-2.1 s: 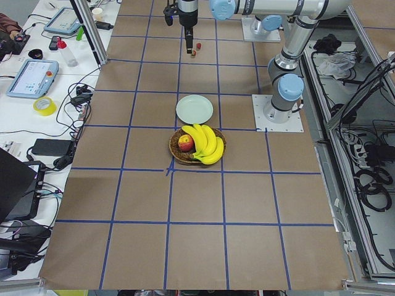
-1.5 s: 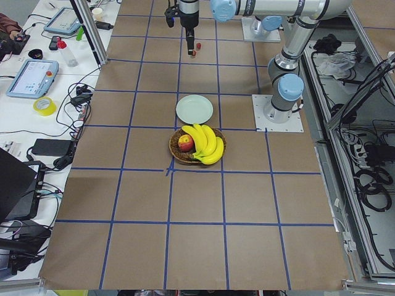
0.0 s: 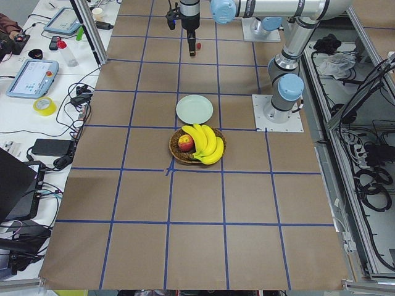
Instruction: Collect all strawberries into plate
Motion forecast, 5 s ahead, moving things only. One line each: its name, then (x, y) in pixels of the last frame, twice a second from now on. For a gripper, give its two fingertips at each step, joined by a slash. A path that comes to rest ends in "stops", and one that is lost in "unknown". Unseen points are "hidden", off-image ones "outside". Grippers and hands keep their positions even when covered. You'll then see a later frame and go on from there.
robot's right gripper: outside outside outside outside (184, 21)/(182, 12) (189, 44)/(186, 36) (195, 55)/(192, 47) (198, 58)/(196, 52) (196, 58)/(195, 53) stops

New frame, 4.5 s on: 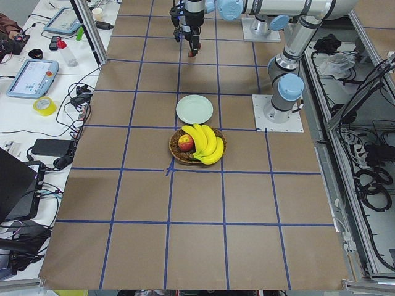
red strawberry: (191, 54) (191, 55) (191, 55) (189, 57) (187, 60) (189, 65) (191, 71) (193, 75) stops
robot's right gripper: (194, 57)/(194, 54) (194, 57)/(193, 54) (190, 58)/(190, 54) (189, 58)/(189, 55) (186, 62)/(186, 60) (190, 73)/(190, 71) (192, 74)/(192, 70) (188, 60)/(188, 52) (193, 45)/(194, 36) (196, 48)/(199, 40) (198, 49)/(199, 46)

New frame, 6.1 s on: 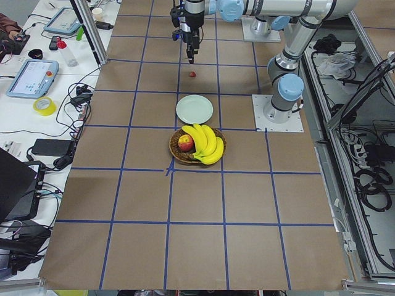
red strawberry: (191, 61) (191, 67) (191, 70) stops
robot's right gripper: (191, 64)/(192, 62) (191, 68)/(192, 64) (188, 59)/(190, 52) (186, 48)/(187, 39) (184, 44)/(186, 35) (179, 34)/(182, 26) (181, 28)/(183, 20) (188, 32)/(190, 24) (188, 30)/(189, 22) (191, 31)/(192, 24) (191, 29)/(191, 26)

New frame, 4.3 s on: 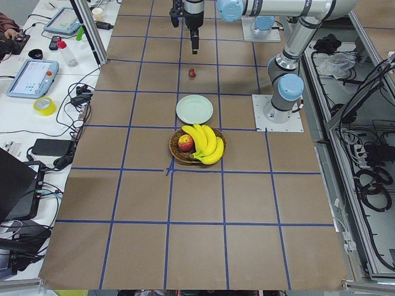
red strawberry: hidden hidden hidden hidden (186, 55) (186, 66) (186, 75) (186, 79) stops
robot's left gripper: (195, 55)/(193, 42) (195, 55)/(193, 43) (195, 55)/(193, 43) (195, 56)/(193, 43) (197, 57)/(195, 45) (197, 57)/(195, 45) (196, 57)/(194, 45) (196, 57)/(194, 44) (192, 54)/(190, 40) (190, 60)/(188, 47) (184, 67)/(181, 54)
robot's right gripper: (189, 29)/(190, 22) (191, 30)/(192, 26) (189, 31)/(190, 28) (187, 45)/(188, 43) (185, 61)/(187, 60) (186, 68)/(187, 66) (186, 69)/(189, 66) (185, 66)/(188, 61) (180, 36)/(184, 29) (183, 2)/outside outside

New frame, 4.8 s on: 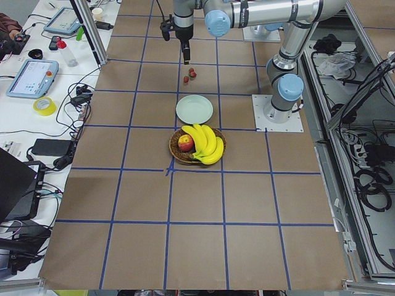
robot's left gripper: (187, 65)/(184, 52) (178, 72)/(174, 60) (179, 75)/(172, 64) (183, 81)/(175, 71) (183, 83)/(175, 74) (184, 85)/(177, 77) (185, 85)/(179, 79) (185, 83)/(182, 80) (188, 82)/(182, 76) (189, 81)/(184, 76) (186, 79)/(184, 76)

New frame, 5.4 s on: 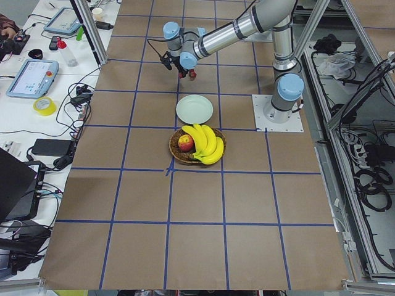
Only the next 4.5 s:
red strawberry: (181, 75) (183, 86) (184, 97) (184, 102) (184, 107) (184, 112) stops
robot's left gripper: (182, 79)/(179, 76) (182, 91)/(179, 87) (192, 106)/(190, 102) (194, 114)/(192, 110) (192, 115)/(188, 106) (184, 93)/(181, 81) (185, 80)/(183, 70) (188, 80)/(188, 68) (190, 82)/(190, 70) (191, 82)/(192, 71)

